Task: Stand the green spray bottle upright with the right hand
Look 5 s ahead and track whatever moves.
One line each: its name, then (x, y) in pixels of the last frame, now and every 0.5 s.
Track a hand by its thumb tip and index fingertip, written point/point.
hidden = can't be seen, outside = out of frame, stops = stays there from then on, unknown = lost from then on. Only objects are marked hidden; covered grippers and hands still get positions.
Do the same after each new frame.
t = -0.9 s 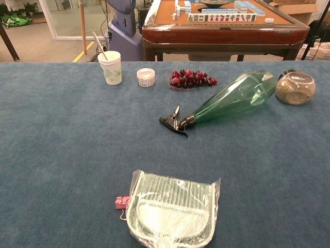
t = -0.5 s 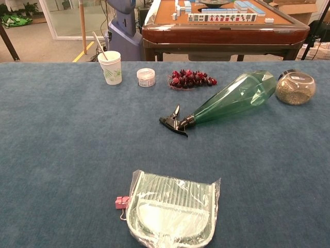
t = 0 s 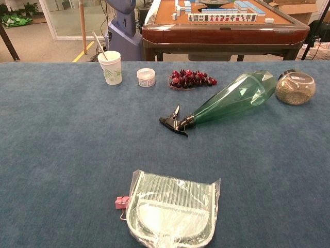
green spray bottle: (229, 100) (229, 100) (229, 100) (229, 100) (229, 100) (229, 100) (220, 89) (222, 72) (223, 76) (218, 80) (216, 82)
right robot hand: outside (328, 98)/(299, 68) (253, 103)/(222, 78) (224, 114)/(194, 95) (219, 121)/(191, 103) (217, 120)/(200, 106) (208, 97)/(195, 78) (211, 65)/(207, 35) (219, 56)/(217, 29) (217, 66)/(213, 38) (220, 72)/(212, 40)

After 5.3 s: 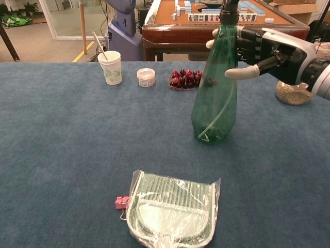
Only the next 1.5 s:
right robot hand: (226, 74)/(213, 34) (241, 72)/(222, 32) (269, 81)/(251, 25) outside

